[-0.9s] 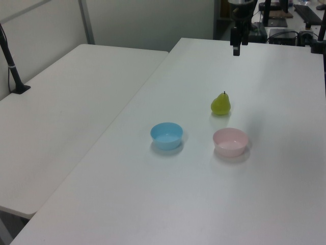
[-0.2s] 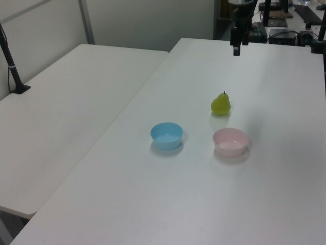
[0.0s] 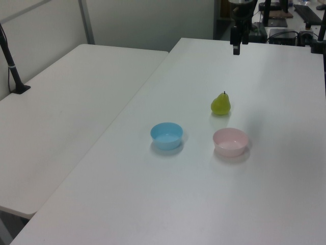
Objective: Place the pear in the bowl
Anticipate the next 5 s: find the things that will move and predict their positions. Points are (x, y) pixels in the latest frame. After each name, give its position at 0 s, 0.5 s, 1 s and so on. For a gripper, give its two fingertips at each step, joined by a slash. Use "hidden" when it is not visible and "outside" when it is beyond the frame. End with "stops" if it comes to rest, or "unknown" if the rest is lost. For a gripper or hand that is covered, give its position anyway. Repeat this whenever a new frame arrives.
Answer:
green pear: (221, 105) (221, 105) (221, 105) (221, 105) (221, 104) (218, 86) (218, 69) (218, 82) (223, 112) (227, 131) (228, 139)
gripper: (245, 45)/(237, 55) (235, 57)/(227, 67) (223, 84)/(219, 95) (222, 99)/(218, 111) (223, 102)/(221, 112) (218, 89)/(216, 98) (222, 59)/(218, 67) (218, 81)/(217, 90) (223, 108)/(224, 119) (228, 130)/(229, 144) (223, 119)/(225, 136)

